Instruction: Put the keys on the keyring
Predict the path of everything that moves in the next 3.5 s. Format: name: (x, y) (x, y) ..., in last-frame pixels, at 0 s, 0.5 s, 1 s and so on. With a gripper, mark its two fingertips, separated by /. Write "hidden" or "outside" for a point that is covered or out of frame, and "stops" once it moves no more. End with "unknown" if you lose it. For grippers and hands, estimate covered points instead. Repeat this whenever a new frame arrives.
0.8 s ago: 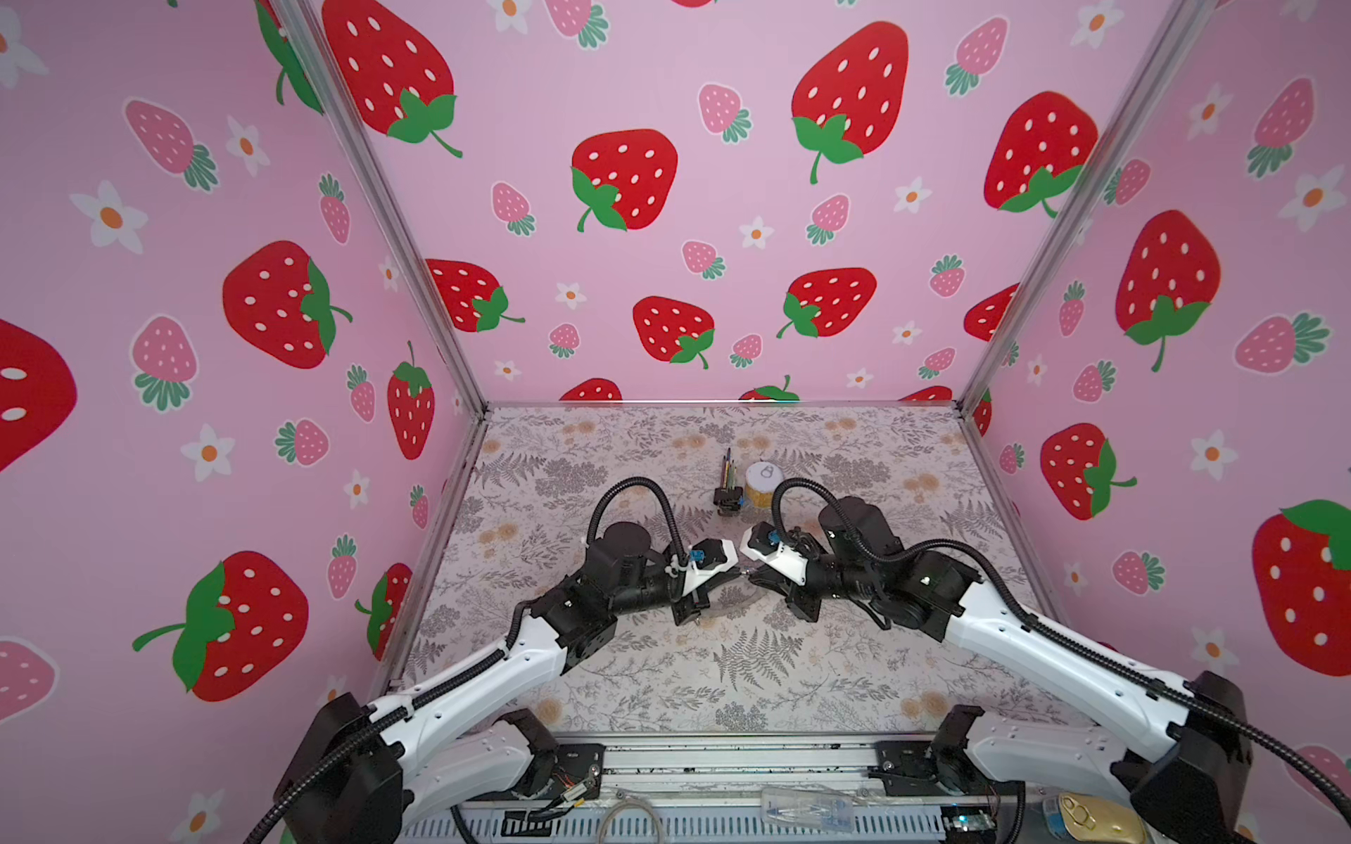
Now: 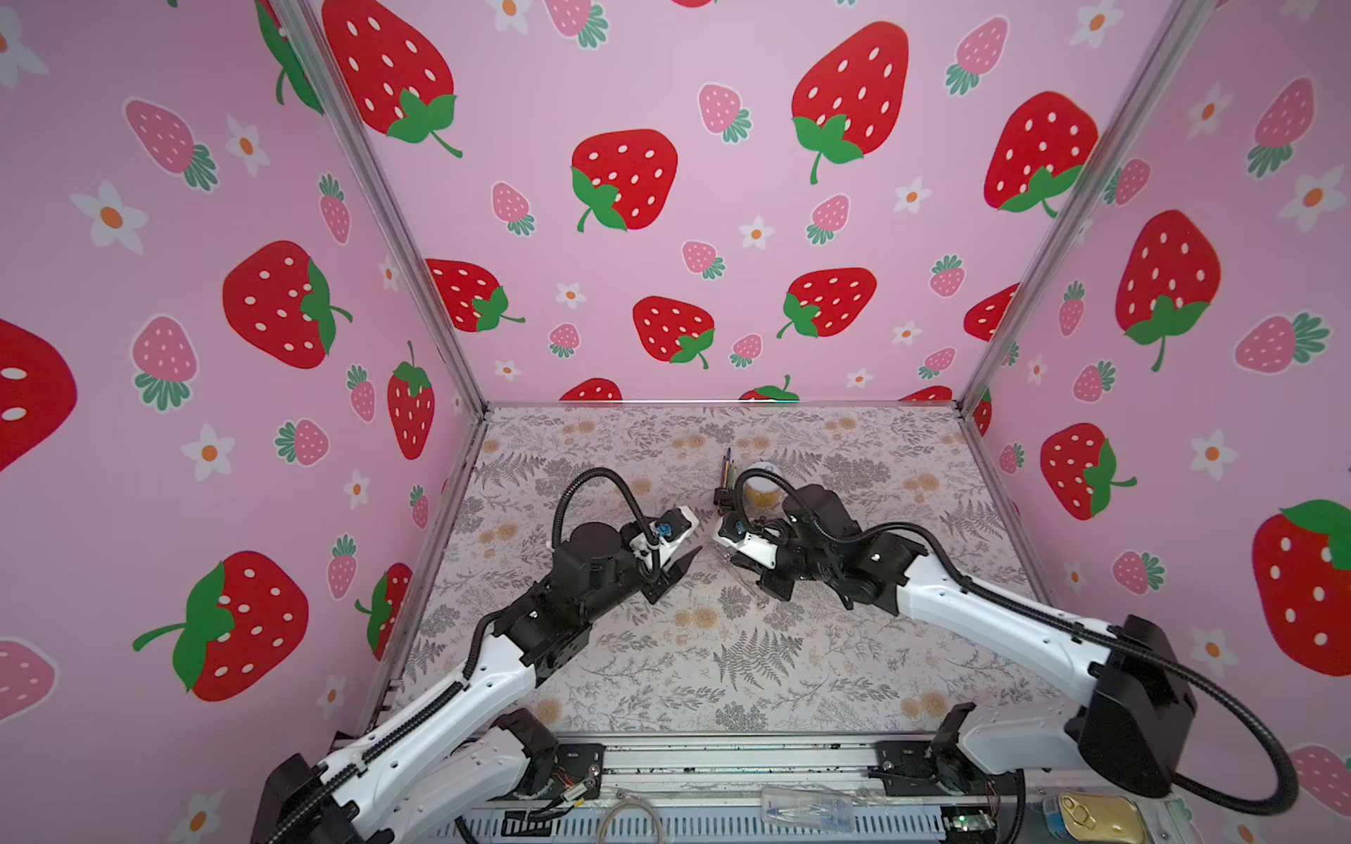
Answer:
large gray metal keyring disc: (711, 574) (680, 580) (685, 607) (692, 614) stops
left gripper: (699, 549)/(690, 540) (635, 509)/(610, 504) (641, 517)/(615, 513) (645, 519)/(620, 515) (647, 519)/(622, 515) (649, 519)/(624, 515) (632, 520)/(606, 517) (608, 521)/(583, 519)
right gripper: (728, 559)/(733, 553) (673, 574)/(678, 565) (712, 618)/(713, 609) (730, 630)/(730, 621) (737, 628)/(738, 614) (740, 623)/(745, 602) (797, 583)/(812, 569) (868, 534)/(895, 530)

